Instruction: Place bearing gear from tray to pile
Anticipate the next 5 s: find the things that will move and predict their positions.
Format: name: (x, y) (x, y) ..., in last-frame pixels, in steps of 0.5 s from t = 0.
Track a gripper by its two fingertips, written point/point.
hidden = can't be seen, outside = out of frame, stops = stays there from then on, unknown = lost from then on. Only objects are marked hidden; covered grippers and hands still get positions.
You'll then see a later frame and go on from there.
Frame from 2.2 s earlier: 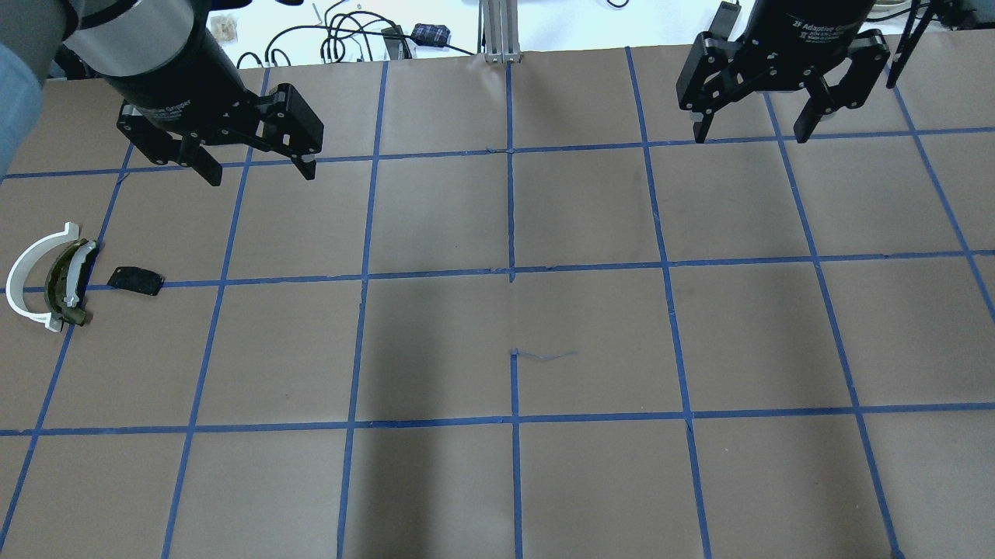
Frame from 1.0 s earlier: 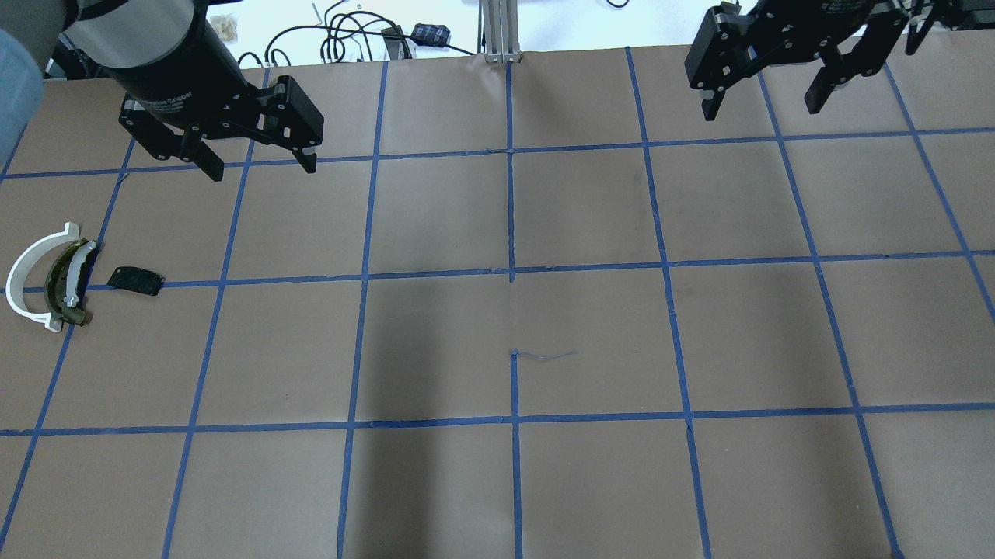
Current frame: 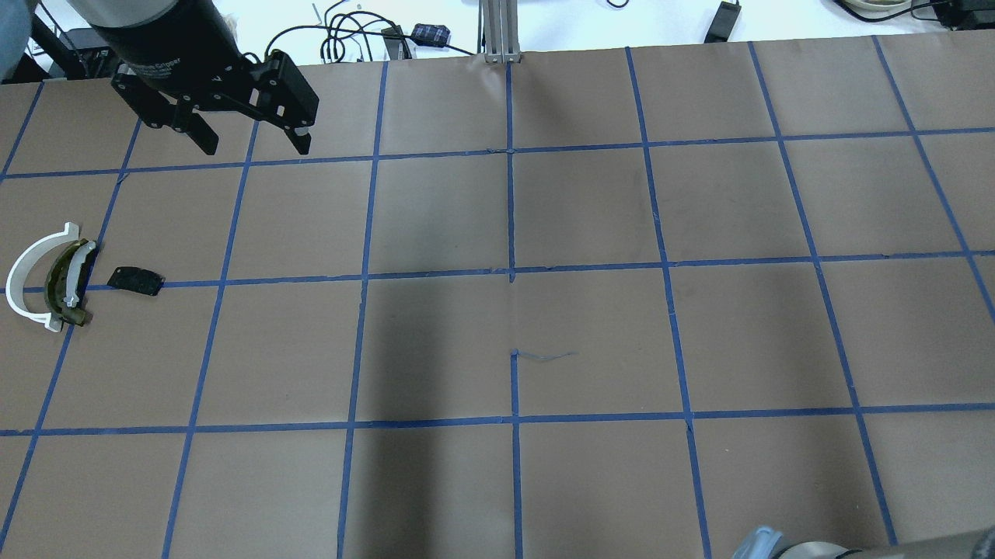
robot's left gripper: (219, 149)/(304, 148) (222, 166)/(307, 164) (222, 169)/(308, 166) (223, 168)/(308, 165) (223, 171)/(308, 168) (223, 172)/(308, 169) (223, 172)/(309, 168) (226, 172)/(311, 168) (225, 171)/(310, 167) (224, 168)/(310, 164) (219, 193)/(302, 191)
robot's right gripper: outside outside outside outside outside outside outside outside outside outside (771, 173)/(797, 175)

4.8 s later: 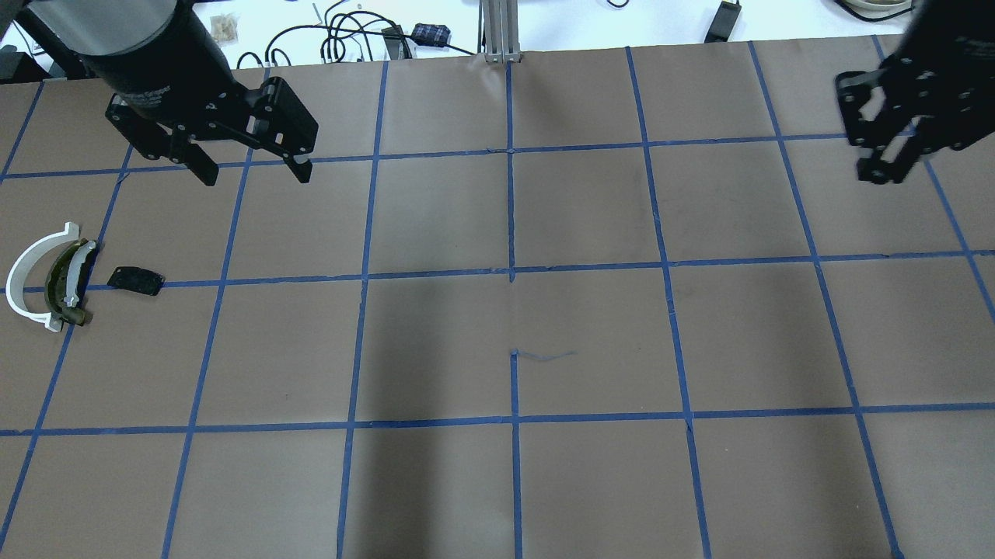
small black bearing gear: (878, 175) (651, 182) hidden (555, 306) (575, 320) (589, 331) (586, 329) (586, 329) (586, 329) (587, 329) (573, 311)
robot's left gripper: (220, 179)/(305, 175) (219, 211)/(300, 212) (218, 186)/(299, 188) (220, 184)/(301, 185) (251, 200)/(327, 196) (366, 226)/(437, 211) (501, 276)/(556, 244) (551, 305)/(593, 269) (562, 329)/(599, 296) (573, 333)/(599, 310) (586, 316)/(592, 311)
robot's right gripper: (878, 171)/(906, 172) (609, 192)/(631, 197) (531, 260)/(550, 266) (513, 263)/(549, 276) (523, 242)/(589, 256) (667, 213)/(745, 201) (884, 204)/(957, 168) outside outside outside outside

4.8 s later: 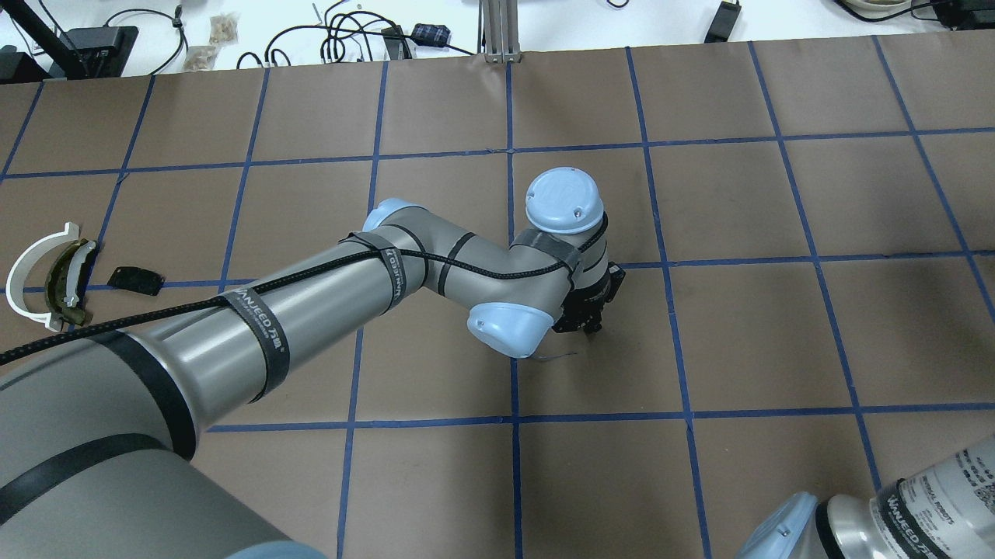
small black bearing gear: (591, 328) (541, 283) (386, 255) (235, 275) (153, 321) (148, 328) stops
small black bearing gear: hidden hidden hidden hidden hidden hidden (759, 161) (615, 212) (511, 249) stops
robot's left gripper: (588, 323)/(594, 318) (545, 283)/(551, 278) (384, 248)/(392, 245) (235, 271)/(244, 270) (146, 320)/(155, 319) (140, 327)/(156, 325) (117, 298)/(171, 290) (112, 292)/(168, 284) (179, 273)/(234, 259) (313, 255)/(366, 231) (433, 246)/(486, 226)
robot's right gripper: outside outside outside outside outside outside (710, 159)/(726, 160) (533, 216)/(547, 218) (516, 228)/(548, 236) (644, 138)/(721, 141) (677, 121)/(762, 113)

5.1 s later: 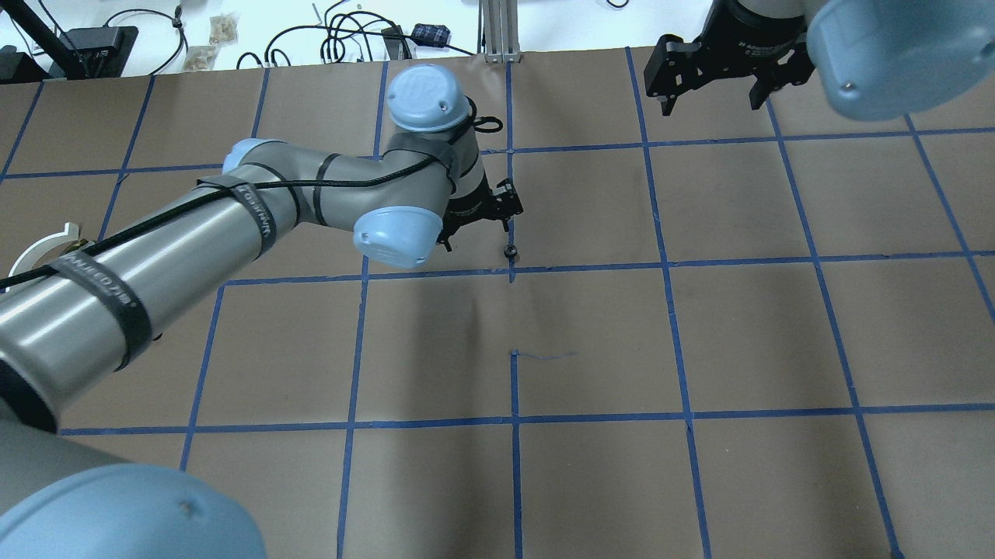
small black bearing gear: (510, 250) (510, 250) (510, 250) (510, 251) (490, 253) (366, 237) (249, 257) (172, 307) (157, 333) (161, 330) (165, 329)
robot's left gripper: (448, 246)/(500, 227) (482, 260)/(531, 245) (491, 259)/(531, 249) (494, 258)/(523, 251) (497, 255)/(510, 251) (388, 223)/(402, 221) (237, 258)/(251, 257) (159, 315)/(172, 315) (151, 339)/(165, 338) (155, 332)/(168, 332) (156, 330)/(171, 329)
robot's right gripper: (671, 111)/(754, 104) (652, 101)/(733, 92) (663, 157)/(746, 150) (673, 168)/(757, 159) (671, 169)/(754, 160) stops

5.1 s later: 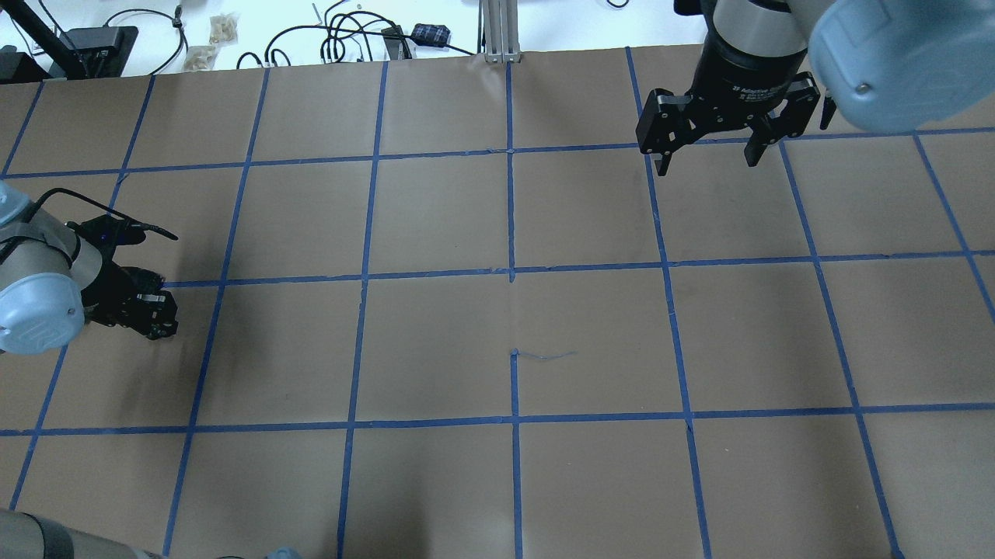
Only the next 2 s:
robot's left gripper: (154, 330)/(172, 329) (130, 295)/(187, 291) (182, 203)/(258, 197) (215, 207)/(299, 202) (204, 176)/(288, 168)

